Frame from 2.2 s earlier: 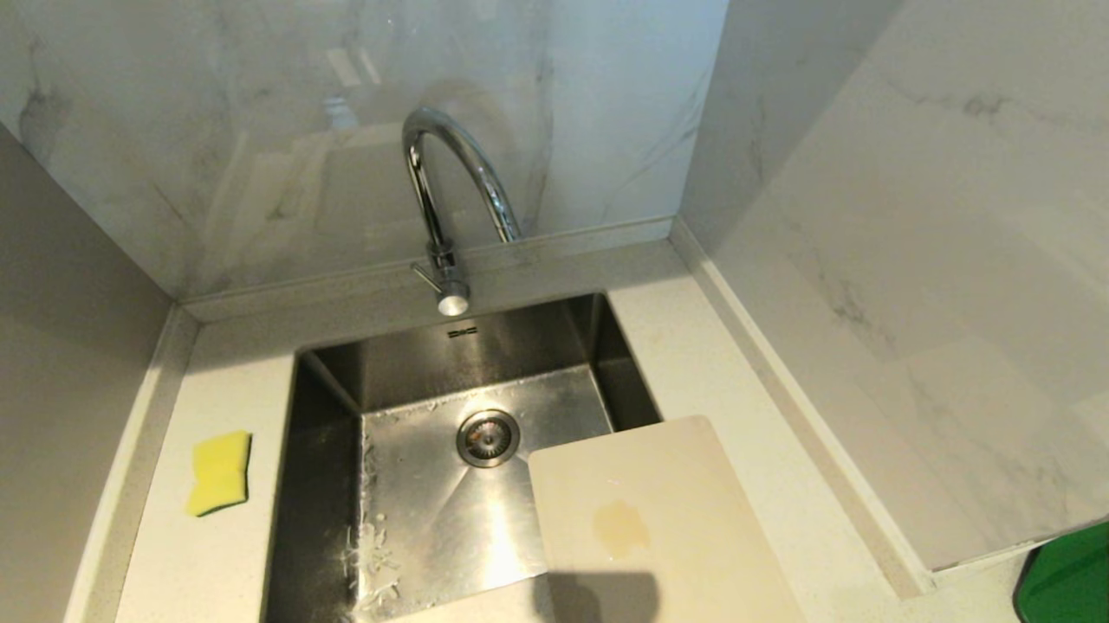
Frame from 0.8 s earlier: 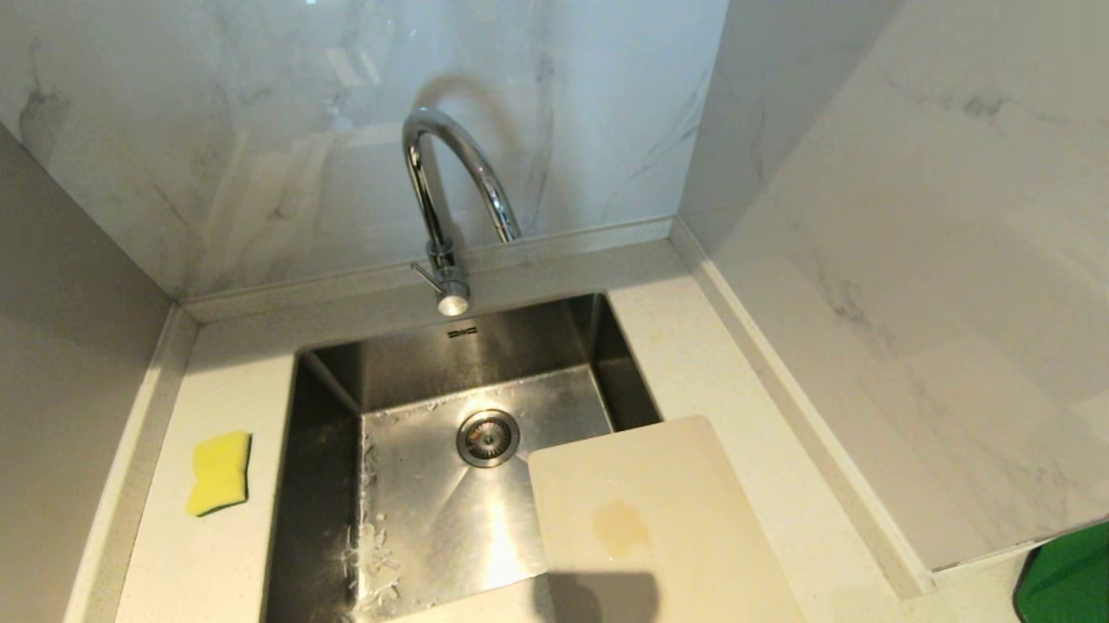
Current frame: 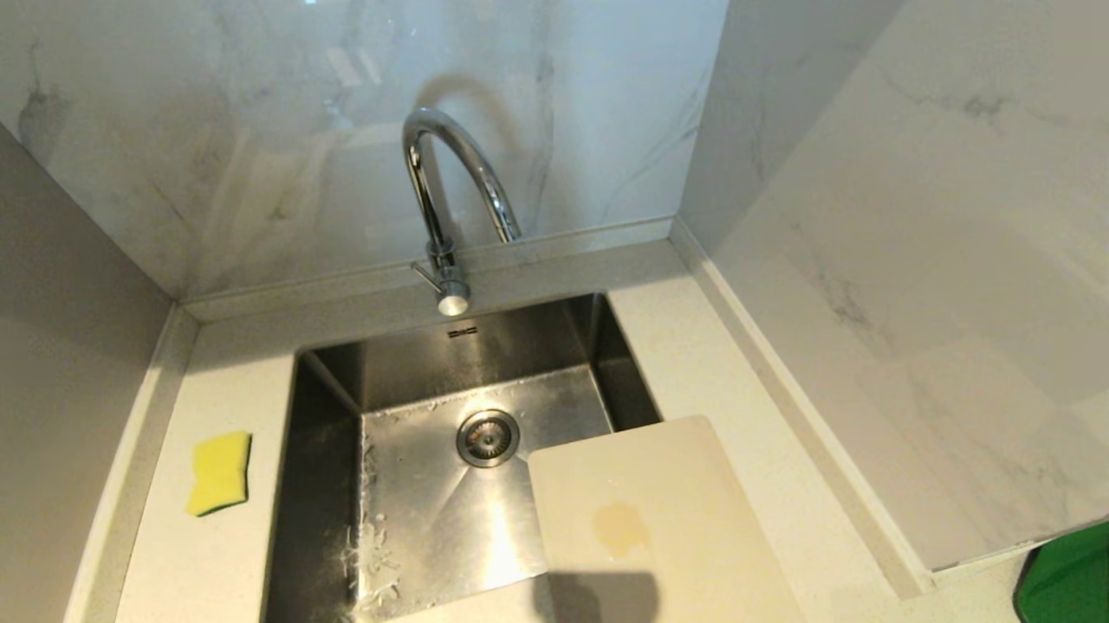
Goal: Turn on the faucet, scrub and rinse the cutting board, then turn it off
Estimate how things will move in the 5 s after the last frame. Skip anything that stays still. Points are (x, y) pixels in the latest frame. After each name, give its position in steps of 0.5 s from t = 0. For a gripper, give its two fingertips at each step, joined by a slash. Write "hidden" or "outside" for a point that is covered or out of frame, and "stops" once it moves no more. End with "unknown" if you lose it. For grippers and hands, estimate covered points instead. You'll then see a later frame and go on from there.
robot's left gripper: outside (61, 595)/(62, 596) (181, 429)/(182, 430) (308, 372)/(309, 373) (371, 293)/(372, 294) (390, 267)/(391, 268) (403, 270)/(404, 270) (414, 252)/(414, 252) (416, 254)/(417, 254) (421, 257)/(422, 256) (424, 262)/(425, 261)

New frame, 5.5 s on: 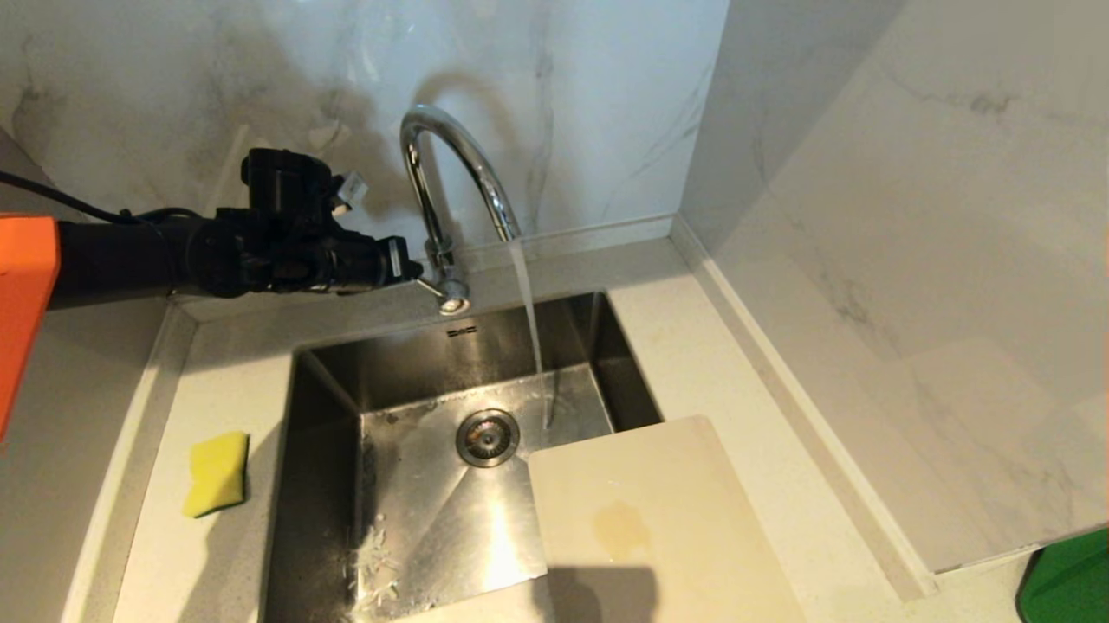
robot's left gripper: (424, 274)/(425, 274) (421, 277)/(422, 277) (357, 318)/(358, 319) (274, 375)/(276, 375) (195, 421)/(231, 421) (159, 457)/(233, 450) (158, 477)/(242, 466) (176, 480)/(260, 465) (181, 483)/(265, 468) (186, 485)/(269, 470) (213, 489)/(245, 483)

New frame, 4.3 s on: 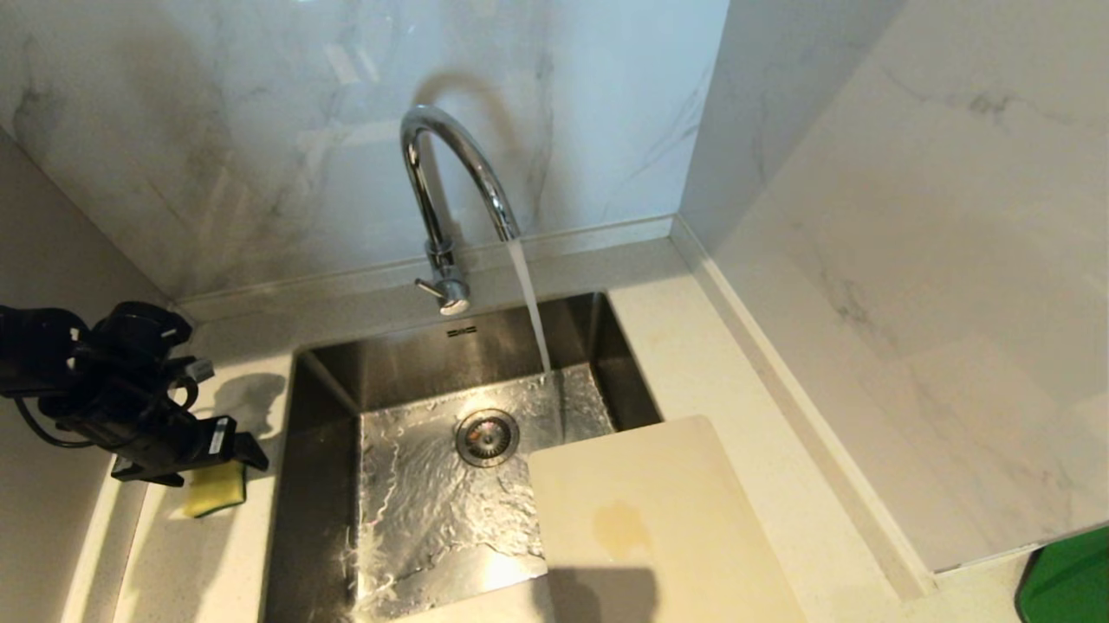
yellow and green sponge: (218, 474) (223, 473) (219, 461) (211, 439) (215, 408) (218, 407) (181, 420) (137, 496) (93, 571) (61, 608) (38, 618)
robot's left gripper: (184, 485)/(268, 469) (205, 486)/(252, 477) (227, 491)/(230, 490) (215, 453)/(218, 453) (224, 423)/(226, 423) (231, 426)/(233, 426) (193, 433)/(196, 433) (154, 485)/(157, 486) (109, 578)/(111, 579) outside outside

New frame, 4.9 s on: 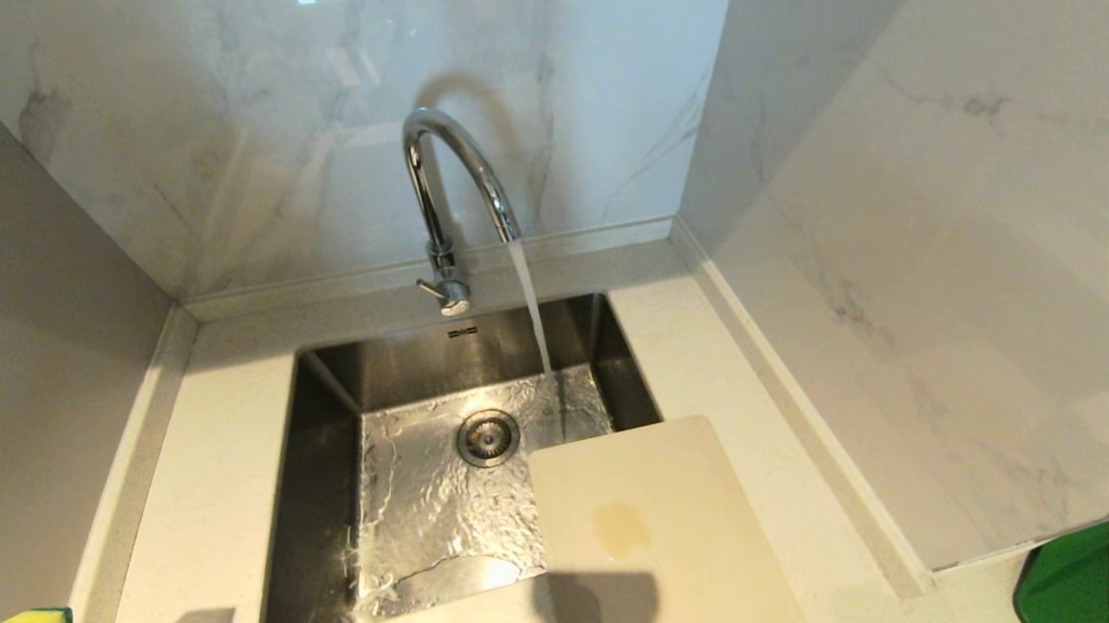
chrome faucet handle: (442, 296) (442, 296) (442, 296) (442, 296) (442, 296) (442, 296) (442, 296) (442, 296) (442, 296) (448, 280) (457, 251)
beige cutting board: (672, 588) (672, 588) (672, 588) (672, 588) (672, 588) (672, 588) (672, 588) (672, 588) (672, 588) (670, 562) (666, 509)

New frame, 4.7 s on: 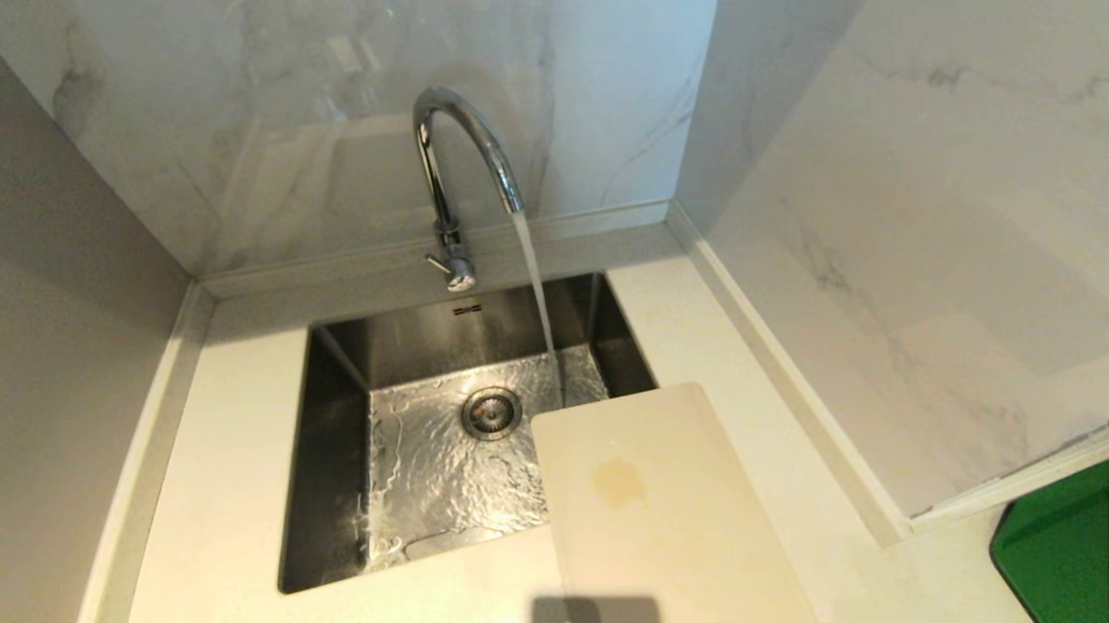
chrome faucet handle: (450, 273) (461, 239) (470, 209) stops
beige cutting board: (669, 550) (664, 488) (660, 435) stops
robot's right gripper: outside outside outside outside outside outside (1027, 588)/(1030, 591) (840, 531)/(842, 534) (777, 525)/(779, 527) (757, 532)/(758, 534) (727, 513)/(762, 562)

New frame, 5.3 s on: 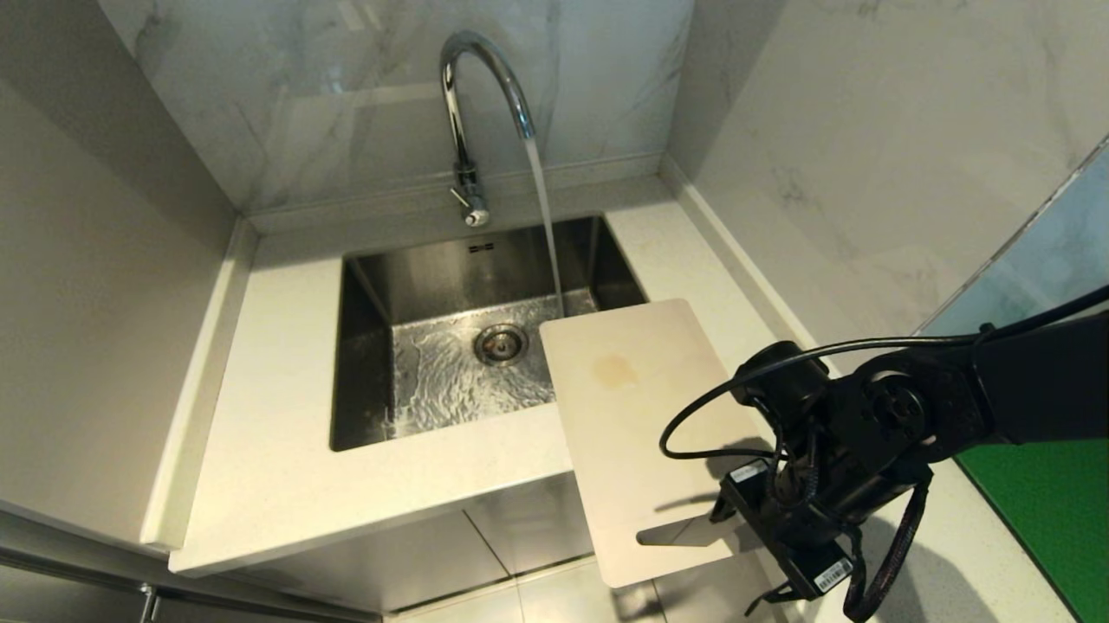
robot's right gripper: (718, 517)/(771, 585) (707, 537)/(772, 619) (698, 541)/outside (694, 536)/(759, 620) (692, 533)/(756, 617) (692, 537)/(755, 618) (695, 549)/(743, 610) (709, 571)/(719, 584) (709, 560)/(720, 573) (740, 508)/(752, 522) (764, 428)/(777, 437)

